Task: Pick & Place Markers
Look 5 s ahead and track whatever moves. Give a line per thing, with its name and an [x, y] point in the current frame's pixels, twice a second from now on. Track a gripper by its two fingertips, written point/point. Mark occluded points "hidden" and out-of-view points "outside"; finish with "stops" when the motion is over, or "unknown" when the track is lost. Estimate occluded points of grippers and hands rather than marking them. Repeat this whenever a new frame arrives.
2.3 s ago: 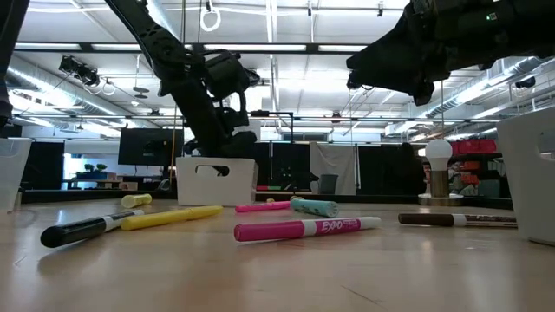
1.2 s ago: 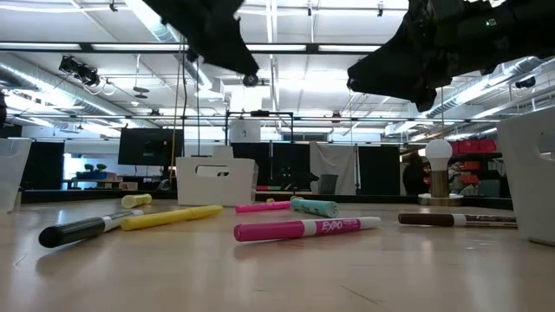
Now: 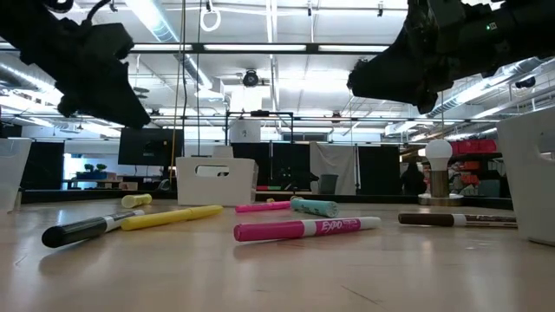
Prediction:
black marker: [92, 228] [92, 228] [92, 228] [92, 228] [77, 229] [43, 225] [12, 221] [3, 217] [3, 216] [3, 217] [9, 220]
yellow highlighter: [172, 217] [172, 217] [172, 217] [172, 217] [172, 215] [200, 185] [191, 142] [54, 93] hidden hidden hidden
robot's left gripper: [143, 126]/[149, 121] [188, 134]/[191, 124] [204, 153]/[210, 144] [200, 165]/[211, 150] [200, 214]/[214, 219] [213, 215]/[216, 216] [246, 117]/[248, 116] outside/[1, 110] outside outside [140, 44]/[140, 28]

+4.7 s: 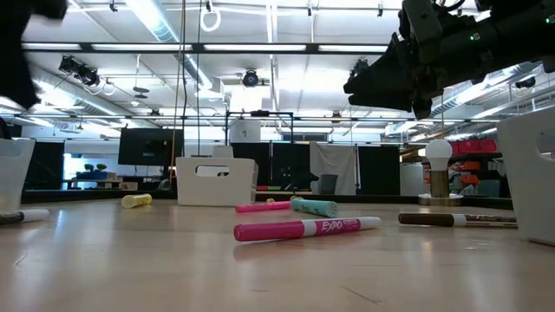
black marker: [3, 218] [12, 222] [36, 224] [88, 226] [139, 228] [191, 224] [243, 221] [258, 218] stops
teal marker: [314, 207] [314, 207] [314, 207] [315, 207] [317, 207] [354, 125] [392, 42] hidden hidden hidden hidden
robot's left gripper: [31, 113]/[38, 102] [155, 83]/[150, 68] [200, 104]/[203, 96] [203, 106]/[207, 99] stops
robot's right gripper: [344, 89]/[348, 99] [343, 88]/[347, 99] [347, 81]/[346, 96] [314, 128]/[323, 142] [303, 203]/[317, 202] [318, 204]/[321, 204] [393, 51]/[391, 55] outside outside outside outside

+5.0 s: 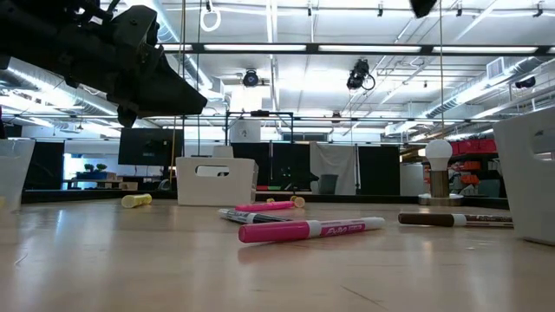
pink highlighter: [265, 206] [265, 206] [265, 206] [265, 206] [266, 198] [232, 144] [80, 49] hidden hidden hidden hidden
robot's left gripper: [202, 109]/[206, 102] [202, 109]/[206, 103] [223, 121]/[229, 118] [245, 195]/[257, 196] [253, 213]/[257, 214] [237, 147]/[238, 147] outside outside outside outside [152, 48]/[157, 42]
robot's right gripper: outside [308, 71]/[315, 79] [295, 143]/[311, 150] [318, 117]/[328, 126] [320, 121]/[328, 128] [333, 125]/[339, 131] [325, 116]/[331, 121] [321, 110]/[327, 115] [326, 117]/[330, 122] [402, 162]/[382, 169] [413, 205]/[395, 203]

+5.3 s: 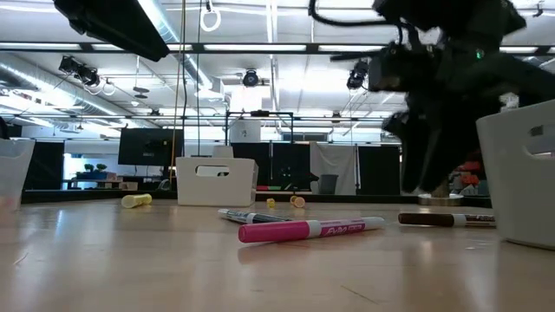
brown marker: [462, 220] [462, 220] [462, 220] [462, 220] [462, 220] [460, 220] [462, 219] [468, 219] [474, 218] [485, 219] [495, 220]
white plastic basket: [524, 175] [528, 175] [537, 175] [541, 175] [538, 175] [532, 174] [531, 174] [534, 174] [536, 174] stops
robot's left gripper: [160, 58]/[167, 54] [160, 59]/[167, 54] [161, 58]/[168, 54] [163, 55]/[171, 50] [164, 54]/[172, 50] [164, 54]/[172, 50] [164, 54]/[172, 50] [167, 56]/[176, 52] [170, 61]/[180, 58] stops
robot's right gripper: [421, 195]/[404, 195] outside outside [425, 147]/[420, 151] [409, 206]/[396, 207] [405, 218]/[401, 217] [401, 205]/[401, 205] [372, 150]/[364, 161] [390, 213]/[377, 211] [410, 215]/[396, 211] [475, 160]/[463, 161]

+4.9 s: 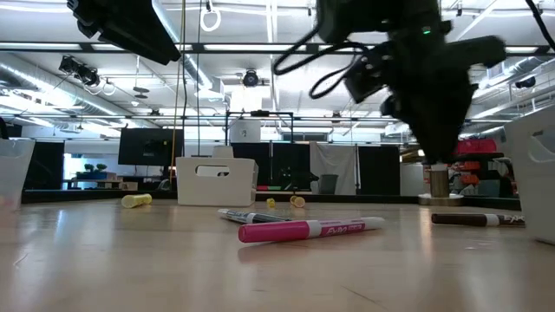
brown marker: [495, 220] [495, 220] [494, 220] [493, 220] [493, 219] [477, 209] [378, 145] [337, 59] [311, 8] [287, 16] [230, 90]
robot's left gripper: [169, 62]/[179, 58] [169, 62]/[178, 57] [168, 62]/[178, 58] [170, 73]/[179, 72] [171, 78]/[180, 79] [172, 78]/[182, 78] [185, 111]/[191, 114] [287, 27]/[290, 6] [329, 15]/outside [310, 19]/[311, 16] [228, 112]/[230, 111]
robot's right gripper: [444, 164]/[432, 164] outside [513, 166]/[506, 167] outside [492, 201]/[484, 198] [498, 246]/[487, 241] [332, 122]/[332, 123] outside outside outside outside

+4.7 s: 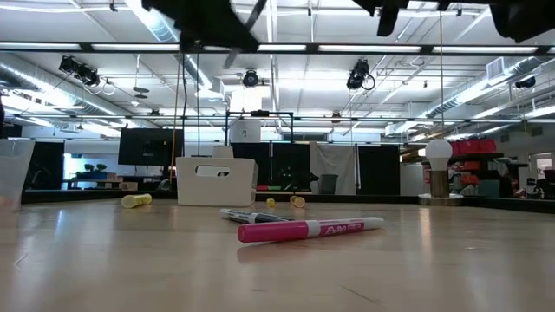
black marker: [258, 218] [258, 218] [258, 218] [258, 218] [258, 218] [258, 218] [258, 218] [258, 218] [257, 218] [246, 192] [218, 124]
brown marker: [247, 26] [219, 133] [213, 170] hidden hidden hidden hidden hidden hidden hidden hidden
robot's left gripper: [259, 47]/[260, 46] [222, 145]/[224, 144] [216, 184]/[220, 183] [211, 199]/[217, 198] [223, 154]/[232, 150] [192, 99]/[201, 98] [187, 135]/[187, 131] [237, 167]/[228, 164] [254, 211]/[235, 218] [230, 234]/[226, 235] [210, 139]/[209, 138]
robot's right gripper: outside outside outside/[316, 7] [314, 1]/[315, 10] [313, 8]/[315, 17] [312, 41]/[314, 49] [307, 65]/[309, 72] [304, 67]/[307, 74] [304, 68]/[307, 76] [305, 72]/[308, 79] [304, 73]/[307, 80]

